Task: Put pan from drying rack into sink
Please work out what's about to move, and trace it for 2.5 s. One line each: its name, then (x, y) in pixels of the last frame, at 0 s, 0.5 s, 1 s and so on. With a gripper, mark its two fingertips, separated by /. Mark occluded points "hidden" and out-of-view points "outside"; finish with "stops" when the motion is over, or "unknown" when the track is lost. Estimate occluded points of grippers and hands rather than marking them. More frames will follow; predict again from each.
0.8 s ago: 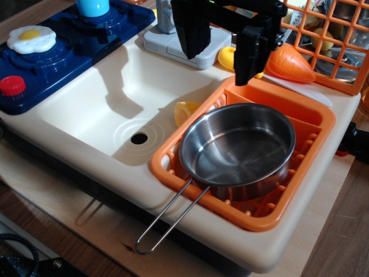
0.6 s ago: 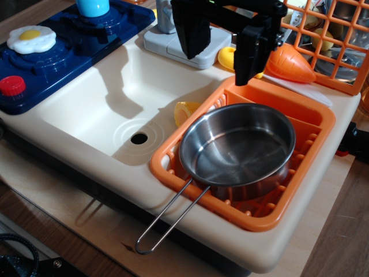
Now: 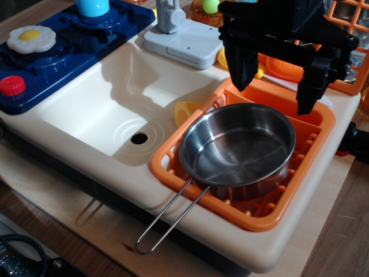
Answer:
steel pan with wire handle: (235, 154) (235, 154) (235, 153) (235, 152) (219, 121) (170, 84)
black robot gripper: (241, 91)/(303, 114) (250, 132)/(315, 150) (261, 160)/(316, 173) (276, 168)/(301, 176) (262, 130)/(279, 137) (209, 92)/(225, 98)

